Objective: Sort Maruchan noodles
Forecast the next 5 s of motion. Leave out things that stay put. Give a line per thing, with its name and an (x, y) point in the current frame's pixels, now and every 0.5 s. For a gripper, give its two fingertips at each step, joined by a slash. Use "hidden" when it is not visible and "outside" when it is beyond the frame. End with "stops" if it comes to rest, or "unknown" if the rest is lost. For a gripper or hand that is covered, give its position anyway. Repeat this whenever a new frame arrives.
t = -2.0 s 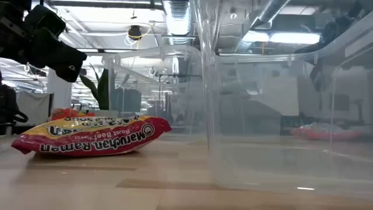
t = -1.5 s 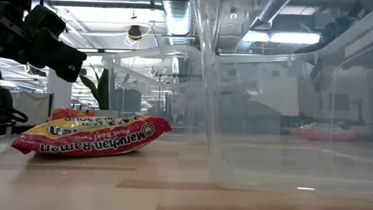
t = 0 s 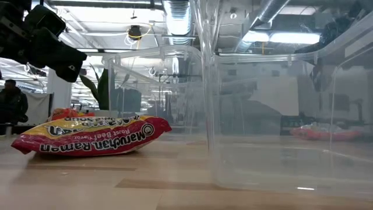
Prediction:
orange ramen packet: (325, 132) (325, 132) (325, 132) (325, 132) (325, 132) (323, 132) (325, 113) (265, 55) (239, 109) (240, 120) (241, 129)
robot's left gripper: (83, 56)/(83, 56) (83, 56)/(83, 56) (83, 56)/(83, 56) (84, 56)/(84, 56) (84, 56)/(84, 56) (83, 56)/(83, 56) (83, 56)/(83, 56) (83, 56)/(83, 56) (83, 46)/(83, 46) (99, 30)/(99, 27) (63, 95)/(75, 93)
robot's right gripper: (292, 72)/(291, 74) (294, 32)/(292, 35) (286, 27)/(287, 37) (316, 92)/(339, 94) (315, 125)/(339, 128) (309, 144)/(327, 147) (311, 114)/(311, 114) (257, 53)/(257, 54) (236, 74)/(241, 78) (233, 53)/(245, 66) (233, 54)/(246, 67)

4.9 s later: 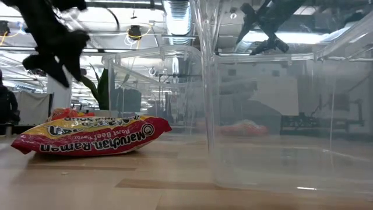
orange ramen packet: (71, 120) (71, 120) (71, 119) (96, 82) (163, 41) (211, 64) (214, 85) (216, 105) (218, 117) stops
robot's left gripper: (69, 86)/(79, 82) (63, 103)/(76, 105) (64, 110)/(73, 113) (93, 73)/(93, 73) (165, 24)/(165, 24) (216, 55)/(216, 55) (210, 60)/(218, 56) (162, 47)/(170, 40) (116, 95)/(126, 92) (119, 120)/(131, 119) (120, 108)/(120, 108)
robot's right gripper: (233, 53)/(245, 67) (232, 54)/(245, 67) (232, 54)/(245, 67) (232, 54)/(245, 67) (229, 25)/(236, 42) outside/(242, 12) outside/(242, 12) outside/(242, 15) stops

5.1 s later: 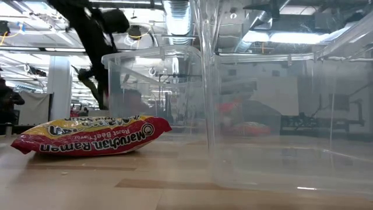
dark red ramen packet: (126, 107) (149, 50) (156, 55) (154, 101) (153, 120) stops
red and yellow roast beef ramen packet: (92, 136) (92, 136) (92, 136) (92, 136) (95, 135) (109, 133) (81, 99) (134, 23) (167, 117) stops
robot's left gripper: (119, 93)/(119, 93) (132, 18)/(132, 18) (149, 38)/(152, 32) (94, 11)/outside (63, 93)/(53, 85) (79, 139)/(71, 142) (20, 74)/(20, 74) (136, 15)/(136, 15) (153, 41)/(154, 32) outside outside
robot's right gripper: outside/(242, 18) outside/(242, 18) outside/(242, 18) (239, 0)/(243, 21) (239, 2)/(243, 23) (239, 7)/(244, 27) (239, 8)/(244, 28) (239, 8)/(244, 28) outside/(243, 21) outside outside

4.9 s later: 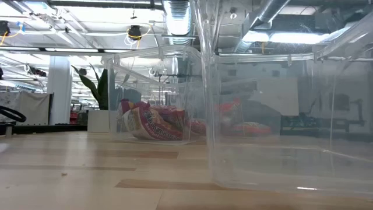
blue soy sauce ramen packet: hidden hidden hidden hidden (303, 58) (297, 130) stops
robot's right gripper: outside outside outside outside outside outside outside/(261, 5) outside/(265, 11) outside/(267, 13) outside/(267, 14) outside/(252, 1)

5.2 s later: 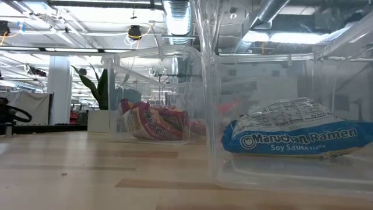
blue soy sauce ramen packet: (297, 130) (297, 130) (297, 130) (297, 130) (297, 130) (297, 128) (297, 124) (297, 120) (298, 117) stops

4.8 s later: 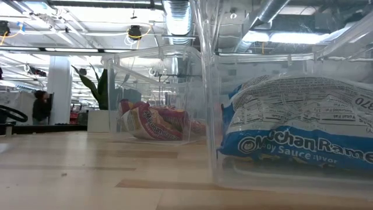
robot's left gripper: outside outside outside outside outside outside outside outside outside outside (79, 16)/(79, 16)

